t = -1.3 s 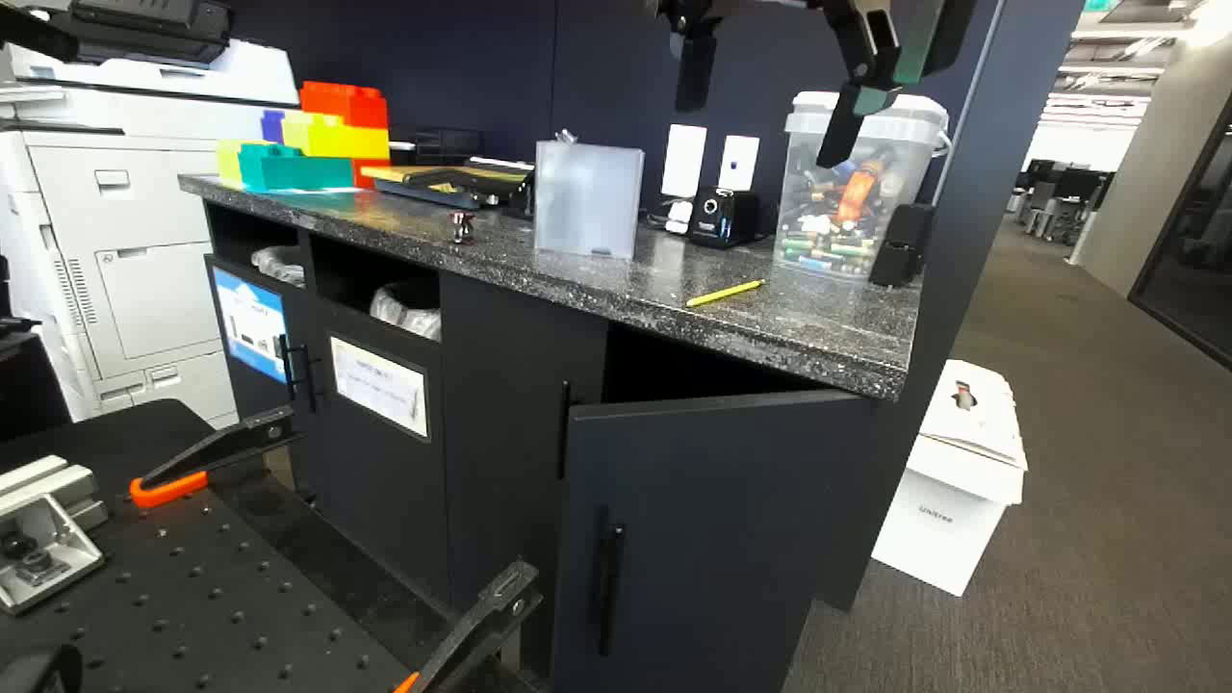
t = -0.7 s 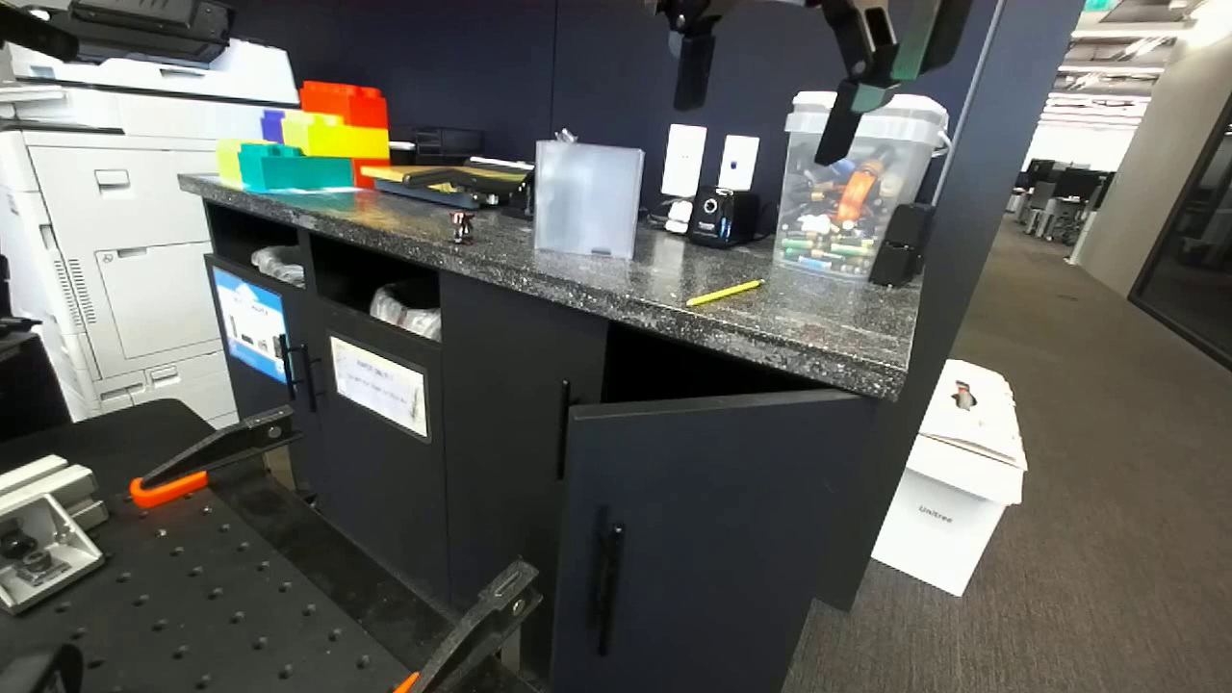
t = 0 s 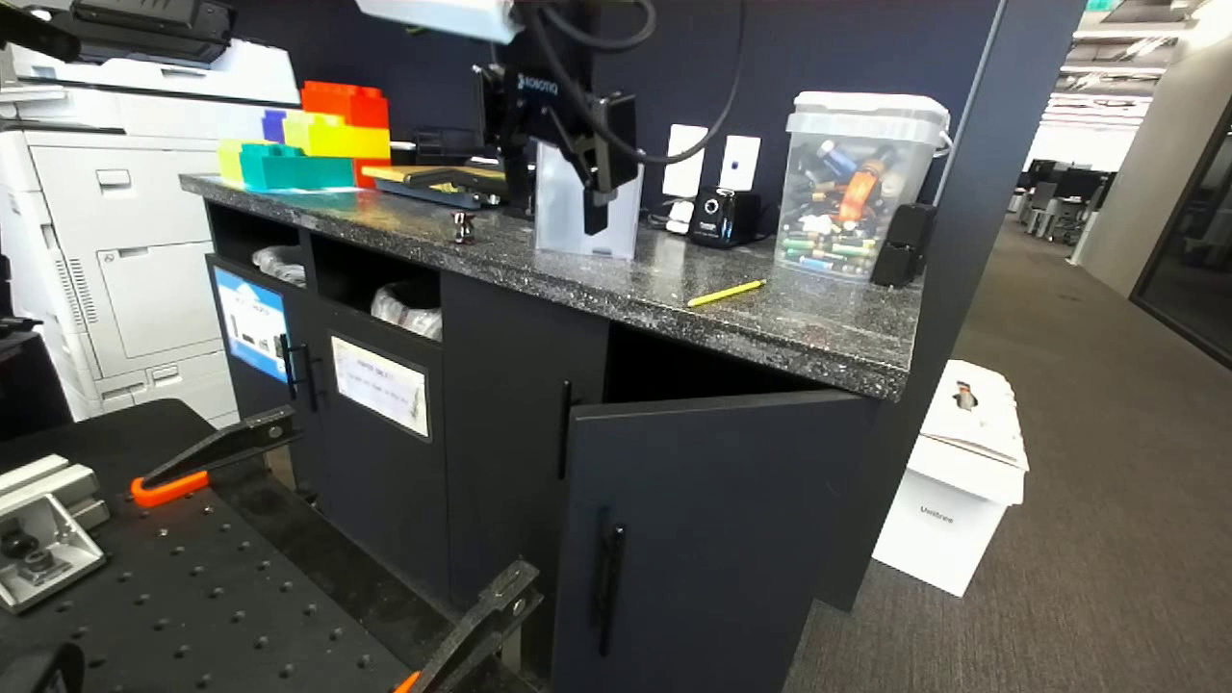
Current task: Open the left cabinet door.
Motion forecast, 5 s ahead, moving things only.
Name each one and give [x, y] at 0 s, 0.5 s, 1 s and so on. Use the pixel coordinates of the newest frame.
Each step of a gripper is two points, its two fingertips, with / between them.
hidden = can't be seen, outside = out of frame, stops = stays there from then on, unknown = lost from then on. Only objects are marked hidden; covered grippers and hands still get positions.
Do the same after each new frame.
black cabinet door with bar handle: [516, 474] [516, 474] [516, 474] [516, 474] [516, 474] [516, 474] [516, 474] [512, 474] [492, 477] [473, 481] [456, 483]
gripper: [593, 230]/[522, 202] [529, 332]/[475, 302] [507, 414]/[465, 388] [537, 454]/[502, 428] [567, 454]/[535, 430] [581, 435]/[551, 414] [581, 441]/[558, 424] [575, 435]/[568, 429] [560, 442]/[554, 438] [508, 461]/[503, 456] [438, 469]/[431, 464]

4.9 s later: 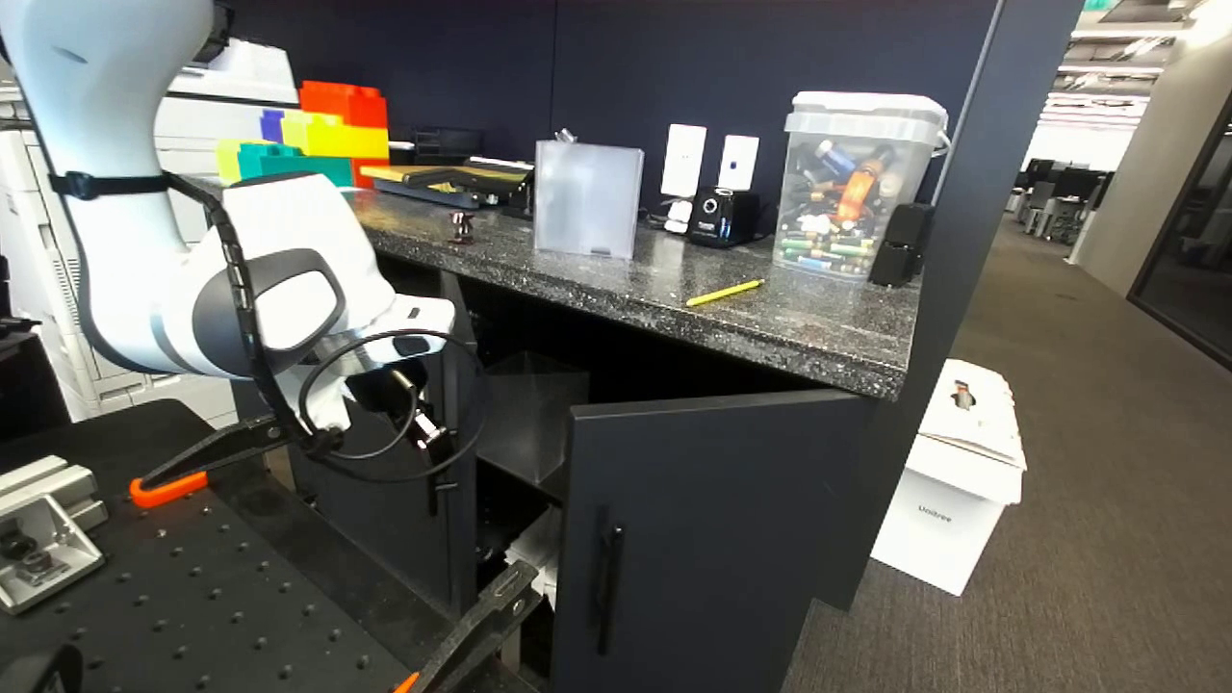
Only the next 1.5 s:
black cabinet door with bar handle: [458, 483] [452, 483] [445, 481] [432, 477]
gripper: [443, 469]/[437, 465] [434, 470]/[427, 464] [414, 482]/[377, 466] [397, 464]/[340, 451]

